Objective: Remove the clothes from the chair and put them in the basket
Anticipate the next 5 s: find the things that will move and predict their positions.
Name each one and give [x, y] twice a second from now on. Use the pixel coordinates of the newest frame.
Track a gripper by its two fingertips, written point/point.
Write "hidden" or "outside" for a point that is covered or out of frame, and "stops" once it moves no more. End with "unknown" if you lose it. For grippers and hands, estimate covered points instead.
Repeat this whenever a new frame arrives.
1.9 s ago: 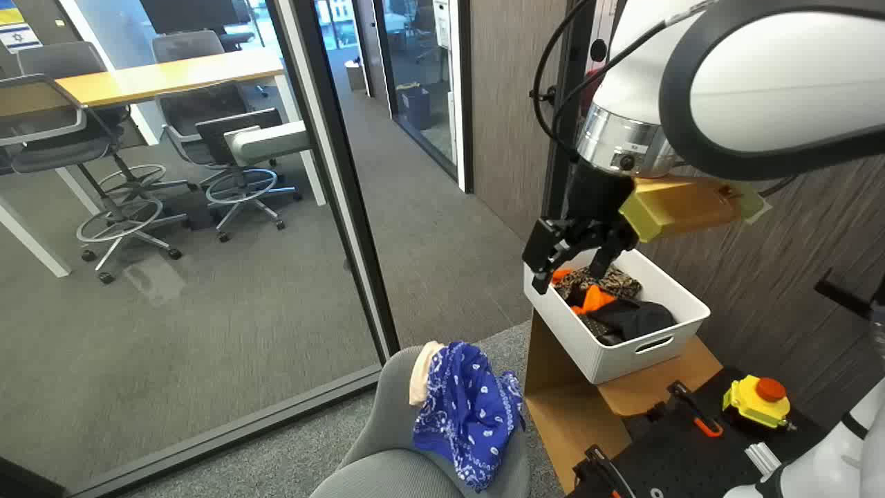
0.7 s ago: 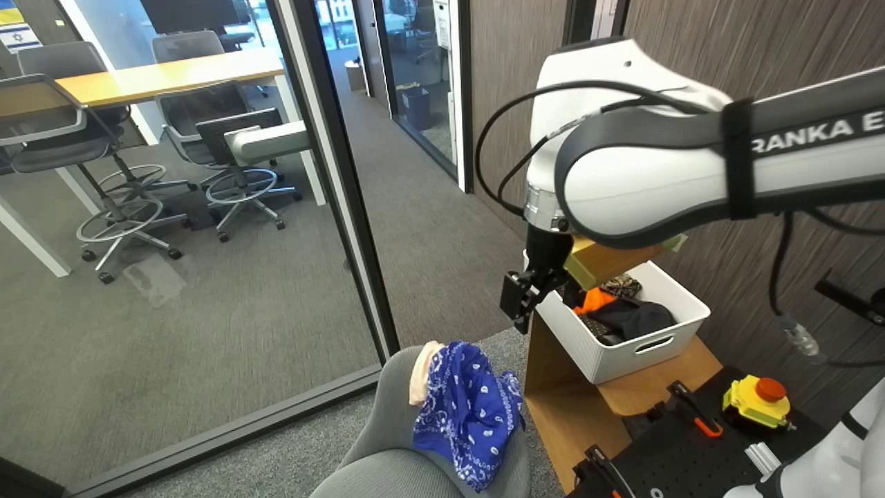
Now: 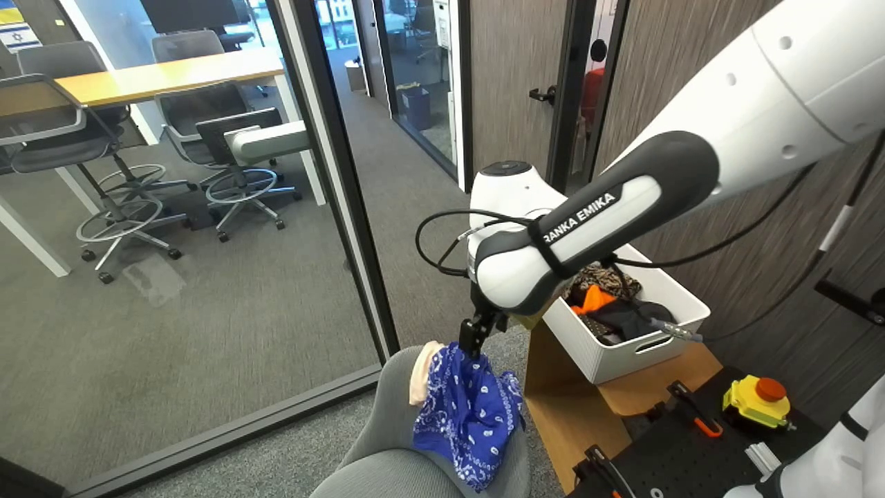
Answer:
gripper: [500, 330]/[475, 358] [477, 341]/[458, 368] [468, 344]/[450, 371] [465, 345]/[449, 372] [464, 344]/[447, 370] [463, 343]/[446, 369] [463, 343]/[446, 369] [463, 343]/[446, 369] [460, 352]/[451, 365] [458, 353]/[454, 359] [467, 349]/[465, 353]

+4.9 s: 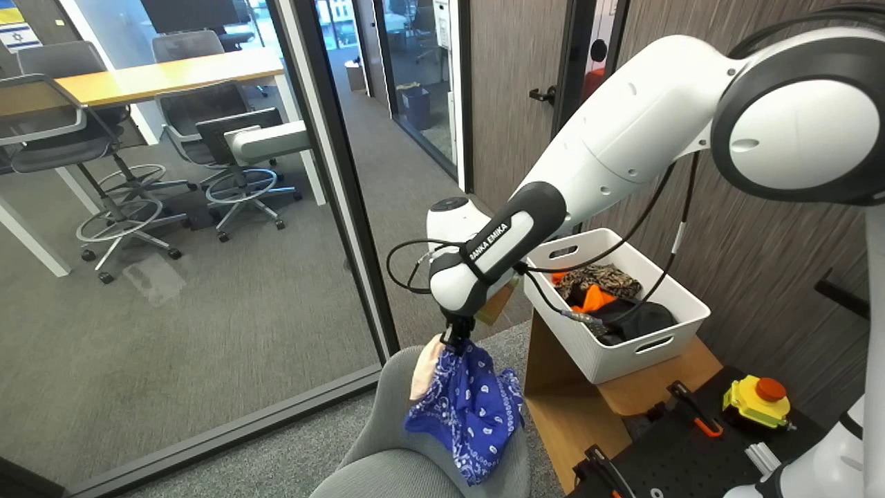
blue patterned bandana: [467, 407] [484, 392] [513, 348] [564, 300] [621, 276] [652, 293] [647, 305] [646, 302] [635, 300] [623, 298] [621, 297]
peach cloth: [438, 369] [460, 360] [513, 336] [555, 306] [591, 280] [623, 289] [625, 303] stops
gripper: [464, 350]/[461, 354] [498, 336]/[496, 340] [533, 286]/[531, 290] [589, 232]/[585, 236] [670, 205]/[663, 208] [693, 234]/[686, 235] [674, 250]/[668, 250] [672, 247]/[661, 248] [666, 252]/[630, 253] [652, 258]/[606, 263] [668, 251]/[621, 268]

